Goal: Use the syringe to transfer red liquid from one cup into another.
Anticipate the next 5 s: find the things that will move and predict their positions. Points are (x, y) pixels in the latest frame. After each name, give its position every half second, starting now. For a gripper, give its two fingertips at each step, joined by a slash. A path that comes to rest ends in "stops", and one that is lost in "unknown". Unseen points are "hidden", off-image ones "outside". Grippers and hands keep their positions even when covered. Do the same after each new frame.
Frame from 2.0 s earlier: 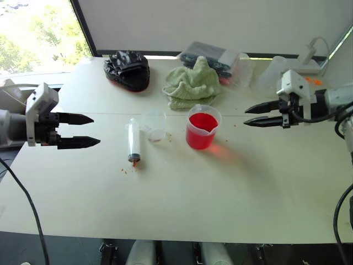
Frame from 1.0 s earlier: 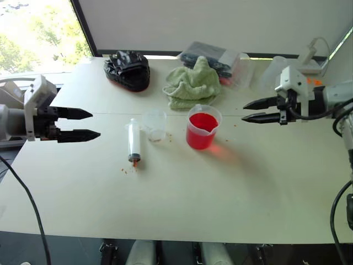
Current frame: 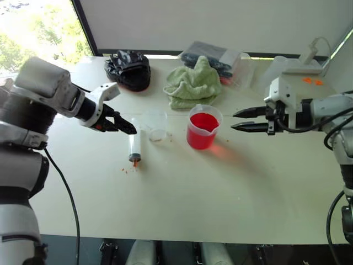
clear syringe with orange tip: (134, 141) (134, 141) (134, 141) (132, 141) (130, 141) (132, 141) (130, 140) (114, 123) (154, 36) (215, 43) (215, 76)
left gripper: (137, 133)/(119, 130) (138, 137)/(120, 135) (139, 140)/(121, 138) (138, 143)/(120, 141) (137, 143)/(119, 142) (140, 144)/(124, 143) (136, 144)/(126, 142) (121, 125)/(109, 125) (165, 43)/(148, 44) (225, 52)/(211, 47) (222, 90)/(211, 82)
right gripper: (231, 127)/(232, 116) (231, 128)/(233, 117) (231, 128)/(233, 118) (231, 129)/(233, 119) (231, 130)/(234, 119) (232, 130)/(235, 119) (233, 129)/(236, 119) (234, 128)/(237, 117) (236, 111)/(242, 100) (246, 93)/(255, 85) (243, 69)/(253, 65)

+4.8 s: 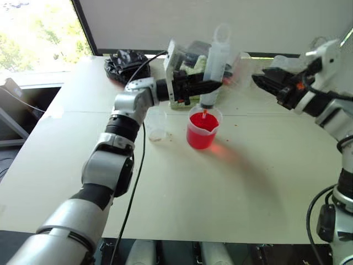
clear syringe with orange tip: (215, 70) (215, 87) (215, 94) (214, 97) (214, 97) (213, 97) (212, 95) (211, 94) (209, 93) stops
left gripper: (222, 83)/(211, 77) (222, 99)/(212, 90) (220, 106)/(212, 96) (219, 109)/(211, 98) (219, 110)/(211, 99) (218, 110)/(211, 99) (217, 107)/(209, 96) (216, 106)/(208, 96) (215, 107)/(207, 97) stops
right gripper: (252, 76)/(262, 70) (231, 60)/(239, 58) (228, 61)/(237, 59) (220, 75)/(231, 70) (217, 75)/(226, 71) (217, 73)/(224, 70) (216, 69)/(222, 67) (214, 67)/(220, 65) (213, 66)/(218, 65) (212, 63)/(217, 62) (212, 62)/(218, 60)

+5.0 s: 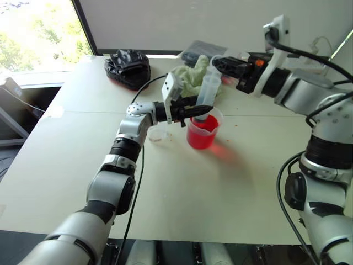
clear syringe with orange tip: (208, 92) (208, 90) (207, 89) (208, 88) (209, 86) (216, 88) (218, 84) (204, 69) (176, 57) (161, 65) (156, 79)
left gripper: (213, 108)/(206, 97) (213, 107)/(205, 96) (213, 106)/(205, 96) (213, 106)/(205, 95) (214, 105)/(206, 94) (220, 106)/(211, 95) (222, 102)/(212, 91) (210, 88)/(199, 78) (186, 75)/(173, 65) (172, 80)/(159, 71) (165, 91)/(153, 84)
right gripper: (212, 62)/(218, 60) (212, 60)/(218, 58) (212, 59)/(217, 57) (212, 57)/(218, 55) (213, 53)/(219, 52) (222, 56)/(231, 54) (232, 64)/(242, 61) (233, 69)/(244, 67) (227, 70)/(238, 68) (223, 72)/(234, 70) (210, 57)/(221, 55)

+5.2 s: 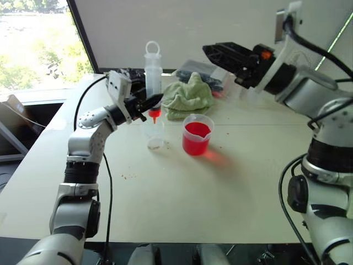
clear syringe with orange tip: (153, 82) (153, 83) (151, 85) (148, 86) (148, 87) (149, 89) (150, 92) (151, 94) (148, 89) (145, 82) (126, 74)
left gripper: (163, 94)/(151, 87) (163, 94)/(151, 87) (161, 96)/(149, 89) (158, 97)/(146, 89) (158, 97)/(146, 89) (159, 98)/(147, 91) (159, 99)/(147, 92) (161, 101)/(148, 93) (159, 96)/(146, 89) (156, 90)/(143, 83) (137, 76)/(123, 74)
right gripper: (202, 47)/(213, 45) (158, 53)/(167, 51) (147, 52)/(155, 49) (144, 52)/(150, 50) (143, 53)/(149, 51) (145, 58)/(151, 55) (146, 65)/(152, 62) (146, 69)/(152, 66) (155, 67)/(163, 64) (167, 65)/(176, 62) (184, 80)/(191, 78)

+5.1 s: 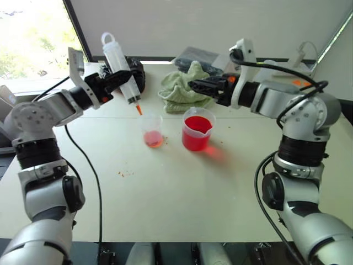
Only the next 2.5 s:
clear syringe with orange tip: (121, 72) (117, 112) (125, 137) (129, 137) stops
left gripper: (133, 73)/(119, 72) (127, 112)/(114, 110) (133, 136)/(122, 132) (134, 127)/(120, 127) (122, 124)/(112, 123) (113, 137)/(104, 124)
right gripper: (188, 83)/(195, 82) (186, 94)/(194, 93) (192, 95)/(200, 93) (194, 96)/(201, 94) (204, 112)/(211, 105) (220, 135)/(226, 120)

